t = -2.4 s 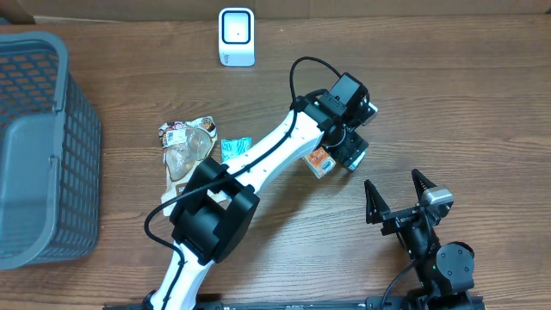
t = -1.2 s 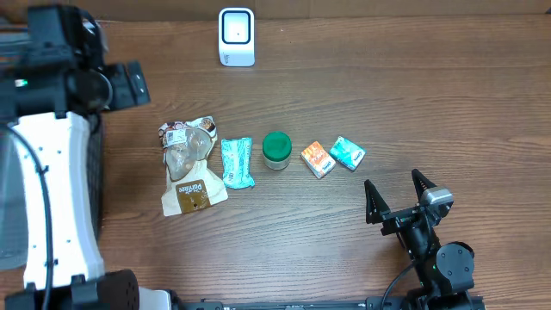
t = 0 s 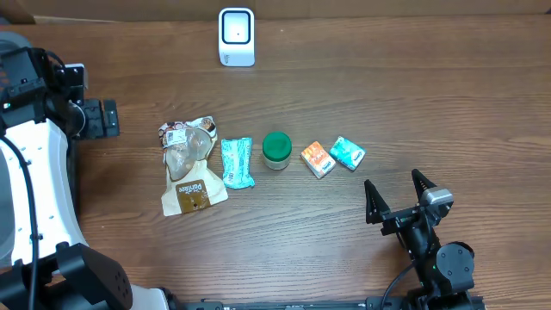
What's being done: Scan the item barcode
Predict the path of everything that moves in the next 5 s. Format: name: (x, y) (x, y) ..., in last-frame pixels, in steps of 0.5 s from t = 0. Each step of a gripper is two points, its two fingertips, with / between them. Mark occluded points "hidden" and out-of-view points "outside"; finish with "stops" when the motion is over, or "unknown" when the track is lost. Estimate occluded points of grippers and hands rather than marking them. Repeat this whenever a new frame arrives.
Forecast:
robot's right gripper: (370, 182)/(411, 171) (370, 182)/(411, 171) (370, 182)/(411, 171) (370, 182)/(411, 171) (370, 181)/(412, 170) (363, 190)/(404, 172) (357, 138)/(401, 125) (352, 132)/(374, 127) (350, 143)/(363, 140) (349, 148)/(358, 146) (350, 158)/(351, 158)

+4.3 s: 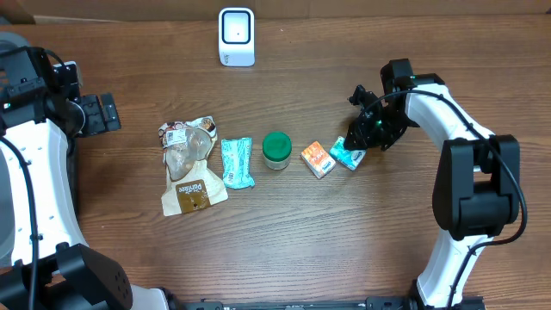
small teal tissue pack: (347, 153) (346, 151) (345, 148) (313, 94) (310, 105) (281, 58) hidden (242, 15) (236, 16) (245, 8) (347, 60)
robot's right gripper: (347, 147)/(360, 144) (348, 156)/(354, 155) (350, 141)/(350, 141) (318, 95)/(318, 95) (315, 106)/(315, 106) (289, 48)/(289, 48) outside (246, 14)/(246, 14) (238, 15)/(238, 14) (252, 9)/(252, 9) (390, 69)/(390, 69)

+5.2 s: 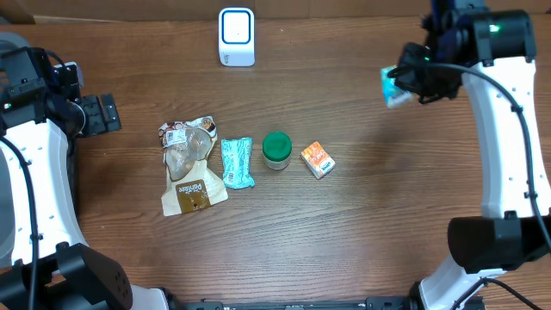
small teal tissue pack: (396, 86) (411, 131) (421, 152) (424, 157) (425, 159) (425, 159) hidden hidden (425, 159) stops
small orange tissue pack: (318, 159) (318, 159) (318, 159) (318, 159) (318, 159) (318, 158) (323, 146) (324, 138) (324, 139) hidden (331, 138)
robot's right gripper: (407, 89)/(407, 89) (419, 134)/(419, 134) (427, 151)/(431, 155) (406, 129)/(413, 134) (314, 159)/(314, 159) (314, 174)/(314, 174) (340, 138)/(340, 138) (317, 120)/(321, 122) (298, 138)/(304, 140) (314, 139)/(320, 140) (345, 125)/(358, 129)

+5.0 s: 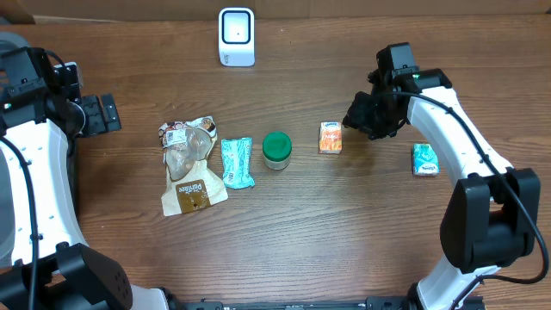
small orange tissue pack: (331, 138) (331, 138) (325, 142) (300, 99) (296, 81) (287, 63) (264, 24) (242, 14) (232, 17) hidden (337, 34)
robot's right gripper: (345, 125)/(358, 129) (334, 146)/(346, 150) (333, 151)/(333, 151) (304, 112)/(304, 112) (304, 96)/(304, 96) (317, 95)/(317, 95) (272, 38)/(272, 38) outside (248, 28)/(248, 28) (252, 28)/(252, 28) (328, 38)/(328, 38)

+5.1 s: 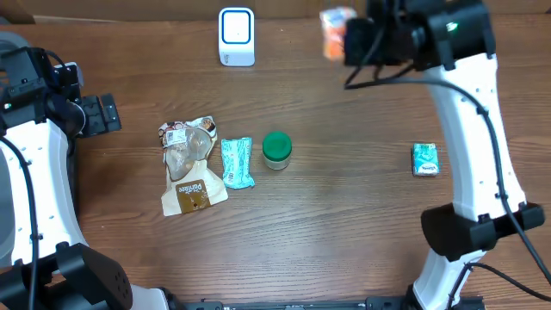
small orange tissue pack: (337, 34) (402, 120) (404, 135) (405, 151) stops
robot's right gripper: (353, 55)/(353, 55) (411, 129)/(411, 129) (412, 150)/(429, 153) (334, 110)/(359, 96) (274, 148)/(292, 114) (270, 159)/(286, 125) (270, 158)/(283, 135) (264, 145)/(299, 138) (264, 136)/(301, 123) (266, 161)/(286, 130) (273, 154)/(288, 124)

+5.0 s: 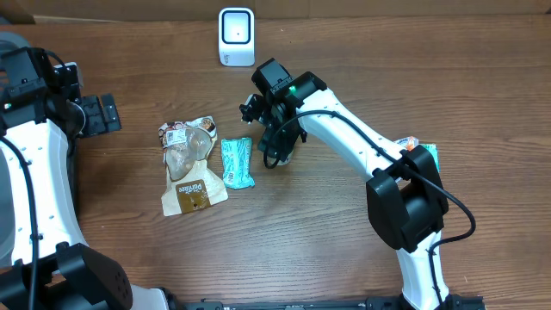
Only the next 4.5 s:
jar with green lid: (281, 147) (283, 144) (284, 143) (284, 143) (283, 143) (283, 141) (282, 140) (283, 143) (278, 135) (265, 103)
robot's right gripper: (273, 154)/(288, 124) (274, 144)/(290, 129) (268, 129)/(303, 135) (273, 150)/(298, 121) (279, 154)/(292, 131) (273, 145)/(300, 135) (269, 144)/(302, 126) (277, 144)/(295, 130) (261, 129)/(280, 120) (268, 104)/(278, 97)

